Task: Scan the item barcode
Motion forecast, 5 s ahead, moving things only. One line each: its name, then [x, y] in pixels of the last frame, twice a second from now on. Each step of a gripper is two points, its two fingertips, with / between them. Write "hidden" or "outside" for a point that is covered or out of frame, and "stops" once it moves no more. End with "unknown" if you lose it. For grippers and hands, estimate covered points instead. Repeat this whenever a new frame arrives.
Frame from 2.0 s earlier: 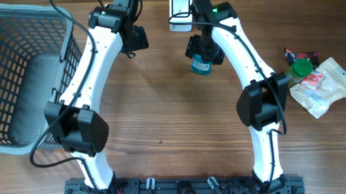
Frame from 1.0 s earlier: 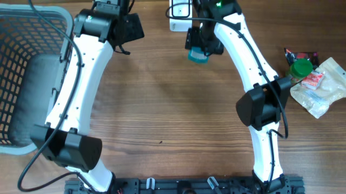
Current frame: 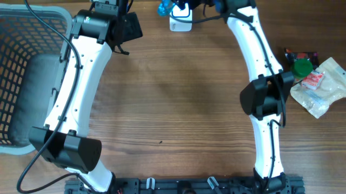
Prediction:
blue mouthwash bottle: [169, 5] [164, 16] [185, 30] [195, 43] [192, 54] [191, 60] [190, 63] [190, 65] [189, 63] [190, 64] [193, 65]
robot's left gripper: [101, 36]/[131, 28] [101, 36]/[131, 28] [101, 29]/[131, 21] [101, 29]/[131, 21] [98, 30]/[128, 21] [95, 29]/[125, 21] [93, 29]/[123, 21] [91, 29]/[122, 20] [78, 33]/[107, 21] stops
robot's right gripper: outside [163, 5]/outside [180, 13]/[199, 8] [191, 44]/[215, 46] [182, 44]/[202, 46] [181, 53]/[200, 57] [178, 56]/[203, 61] [180, 54]/[205, 64] [179, 47]/[201, 64] [183, 52]/[204, 67] [185, 60]/[207, 73]

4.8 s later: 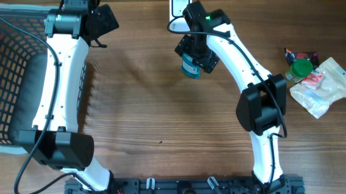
blue mouthwash bottle: [191, 65] [195, 66] [198, 68] [201, 70] [202, 71] [202, 71] [199, 65] [186, 35] [175, 9] [169, 2] [158, 2]
robot's right gripper: [183, 56]/[204, 70] [187, 61]/[209, 73] [188, 64]/[211, 70] [191, 68]/[216, 71] [189, 60]/[216, 64] [190, 65]/[216, 68] [193, 68]/[212, 70] [188, 60]/[207, 62] [169, 4]/outside [176, 2]/outside [164, 9]/outside

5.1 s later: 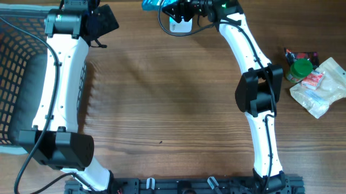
blue mouthwash bottle: [158, 3] [167, 5] [171, 6] [175, 8] [185, 7] [232, 4] [305, 4] [334, 18] [317, 28] [312, 32] [310, 33]
robot's right gripper: [163, 9]/outside [167, 8]/outside [174, 15]/[181, 3] [181, 15]/[188, 3] [188, 11]/[197, 2] outside outside [337, 1]/outside [318, 9]/[339, 15] [312, 16]/[332, 21] [306, 19]/[331, 26]

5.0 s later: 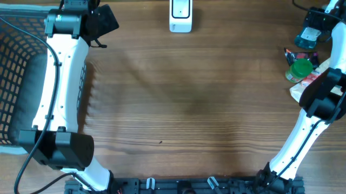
blue mouthwash bottle: [310, 34] [309, 26] stops
robot's left gripper: [79, 34]/[107, 21] [79, 34]/[107, 21] [79, 32]/[107, 20] outside outside [23, 44]/[71, 43] [40, 98]/[90, 101] [27, 107]/[85, 108] [18, 144]/[83, 141] [14, 148]/[81, 144] [33, 130]/[90, 131]
robot's right gripper: [307, 19]/[331, 26] [318, 6]/outside outside outside outside outside outside outside outside outside [284, 96]/[318, 93]

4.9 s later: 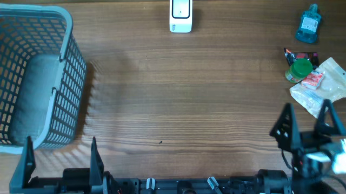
robot's left gripper: [29, 133]/[88, 133] [39, 128]/[93, 129] [42, 127]/[94, 128] [49, 125]/[98, 128] [61, 124]/[104, 127] [96, 96]/[129, 107] [101, 99]/[130, 107] [98, 100]/[127, 106] stops
robot's right gripper: [289, 100]/[325, 97] [271, 93]/[299, 91] [260, 94]/[284, 96] [258, 96]/[281, 101] stops

